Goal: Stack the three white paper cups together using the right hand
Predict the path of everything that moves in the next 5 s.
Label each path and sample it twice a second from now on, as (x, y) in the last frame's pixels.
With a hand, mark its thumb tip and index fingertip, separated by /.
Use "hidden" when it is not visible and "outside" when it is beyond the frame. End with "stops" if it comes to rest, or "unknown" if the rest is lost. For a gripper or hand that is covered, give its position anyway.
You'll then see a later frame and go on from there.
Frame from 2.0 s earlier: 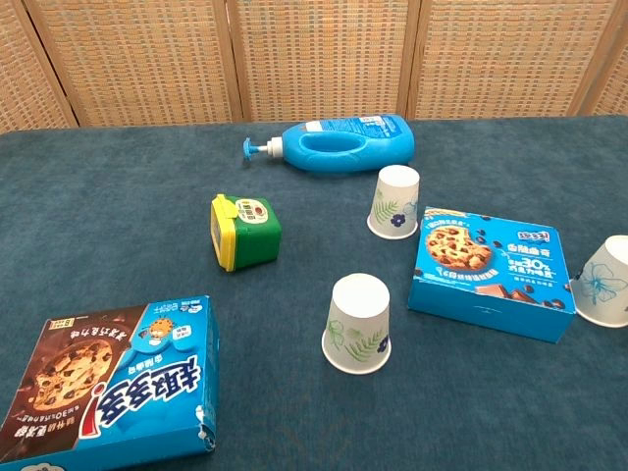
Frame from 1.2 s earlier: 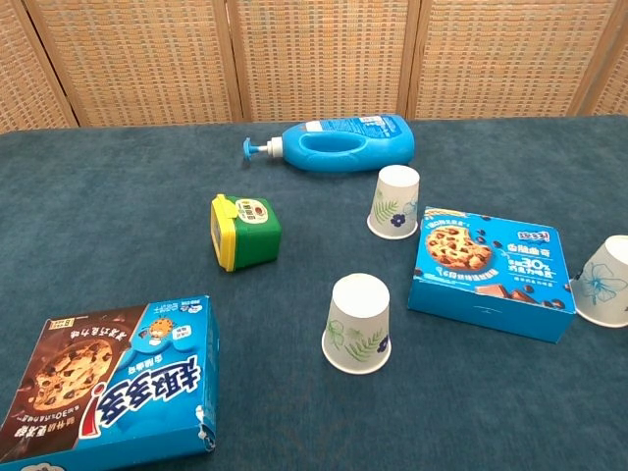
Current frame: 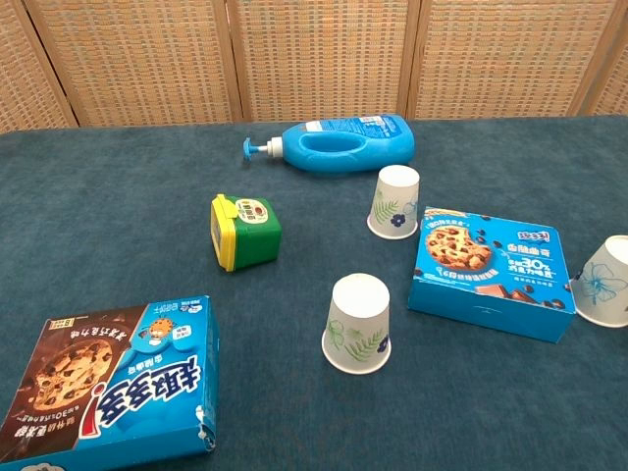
white paper cup with blue flower: (608, 282) (608, 282) (608, 282) (608, 282) (608, 279) (599, 243) (559, 193) (493, 192) (431, 200) (393, 227) (386, 251)
five-fingered robot hand: outside outside (626, 285)/(624, 219) (626, 287)/(617, 222) (626, 287)/(614, 233) (624, 246)/(606, 201) (591, 198)/(561, 147) (526, 196)/(496, 141) (462, 204)/(435, 145) (422, 232)/(396, 170) (415, 256)/(389, 195)

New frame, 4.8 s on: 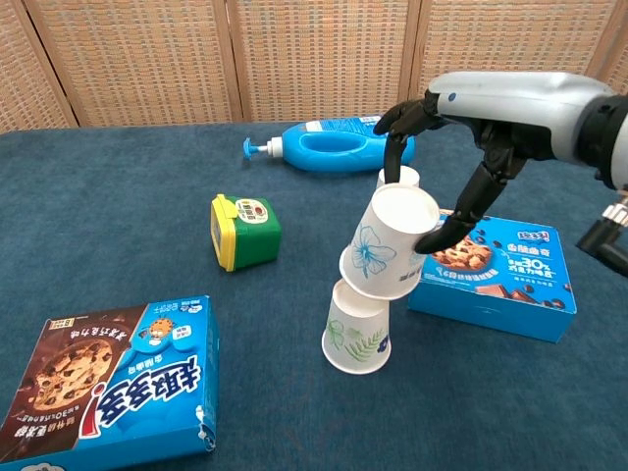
white paper cup with blue flower: (389, 242) (383, 260) (372, 287) (357, 318) stops
white paper cup with green fern: (394, 203) (394, 203) (394, 203) (394, 203) (394, 203) (394, 203) (394, 203) (394, 203) (395, 204) (393, 196) (387, 165)
five-fingered robot hand: (418, 247)/(391, 186) (411, 266)/(386, 206) (409, 276)/(378, 211) (419, 251)/(376, 178) (429, 210)/(391, 147) (422, 202)/(391, 149) (406, 201)/(380, 152) (402, 202)/(377, 156) (399, 206)/(378, 165) (393, 201)/(378, 166) (390, 170)/(373, 133)

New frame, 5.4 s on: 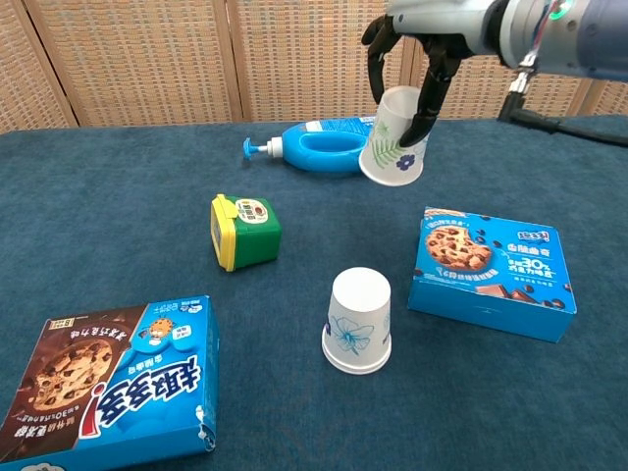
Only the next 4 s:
white paper cup with green fern: (396, 136) (429, 147) (436, 185) (416, 224) (383, 255) (365, 282) (358, 305) (358, 312) (358, 312)
five-fingered robot hand: (402, 143)/(380, 102) (440, 156)/(412, 107) (449, 196)/(418, 141) (431, 237)/(398, 179) (396, 270)/(364, 211) (378, 285)/(339, 219) (383, 279)/(326, 193) (433, 244)/(374, 153) (595, 238)/(558, 142)

